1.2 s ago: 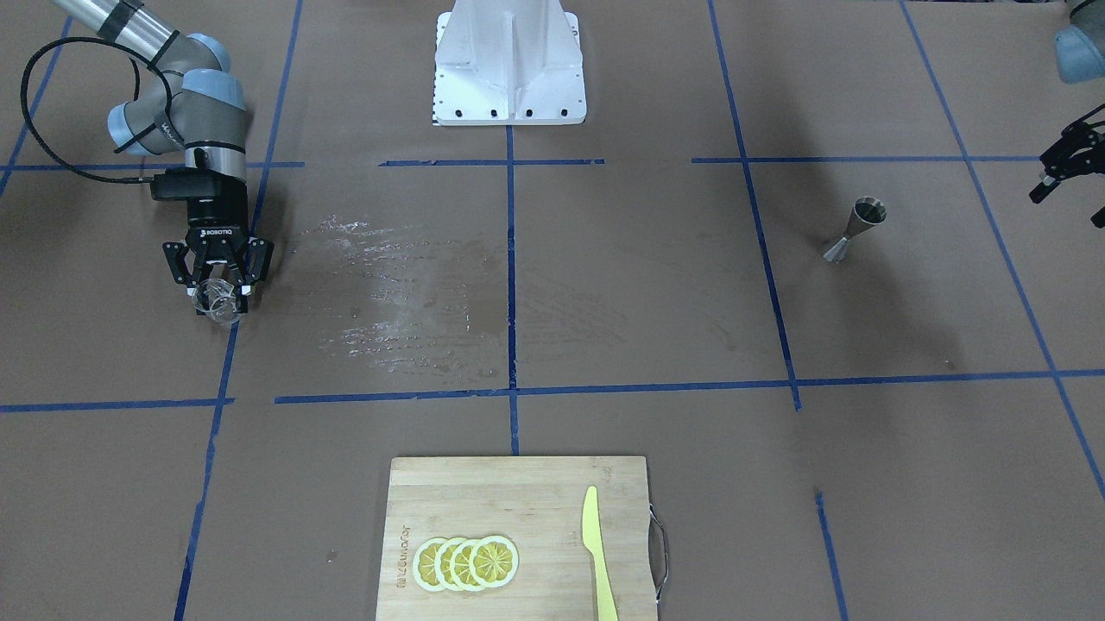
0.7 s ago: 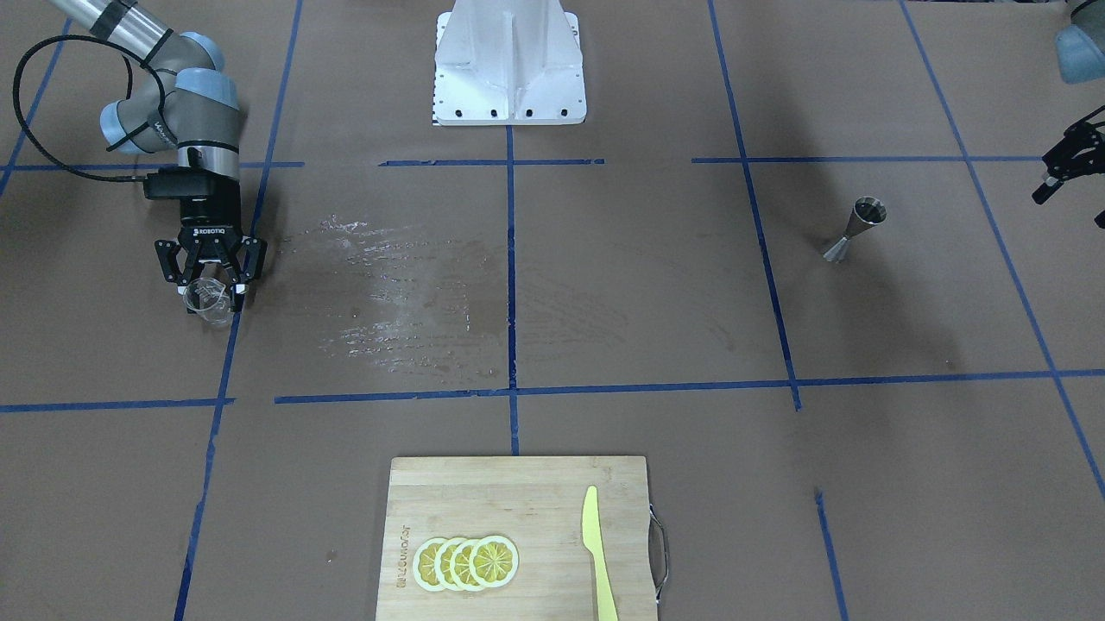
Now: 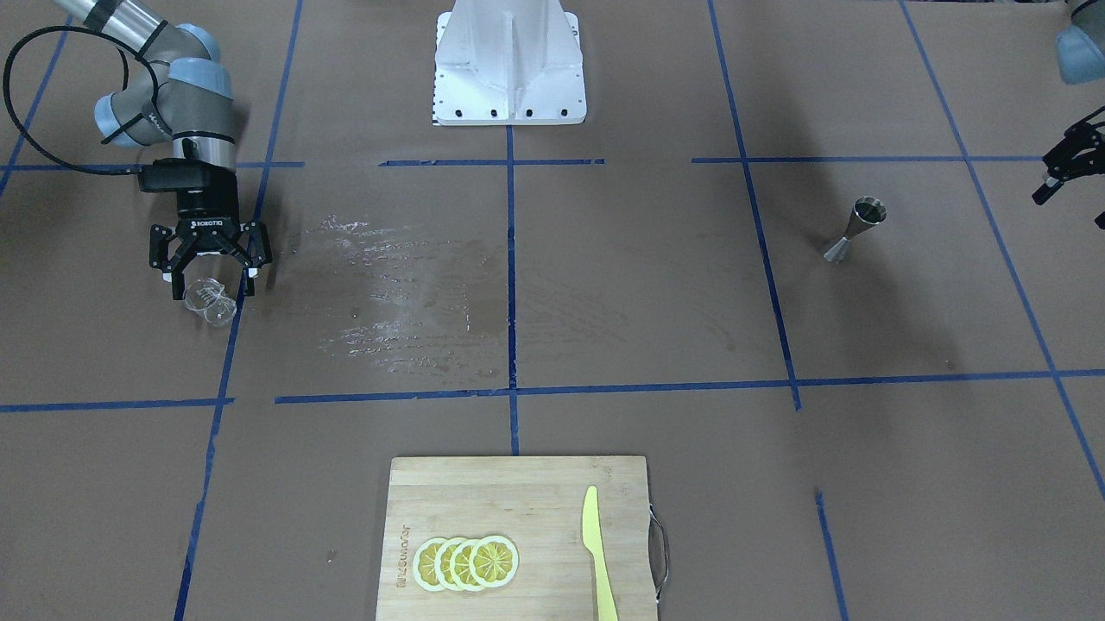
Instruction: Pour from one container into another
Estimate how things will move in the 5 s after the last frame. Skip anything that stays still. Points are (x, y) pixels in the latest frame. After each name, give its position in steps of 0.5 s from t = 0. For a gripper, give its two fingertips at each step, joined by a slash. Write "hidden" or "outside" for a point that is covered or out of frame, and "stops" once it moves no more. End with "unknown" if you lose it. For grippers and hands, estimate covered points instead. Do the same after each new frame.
robot's left gripper: (1098, 226)/(1039, 203) (1098, 225)/(1039, 203) outside/(1051, 202) outside/(1063, 206) (1098, 216)/(1042, 197) outside/(1060, 185) outside outside outside outside outside
robot's right gripper: (253, 303)/(189, 307) (224, 262)/(157, 271) (130, 262)/(58, 273) outside outside outside outside outside outside outside outside

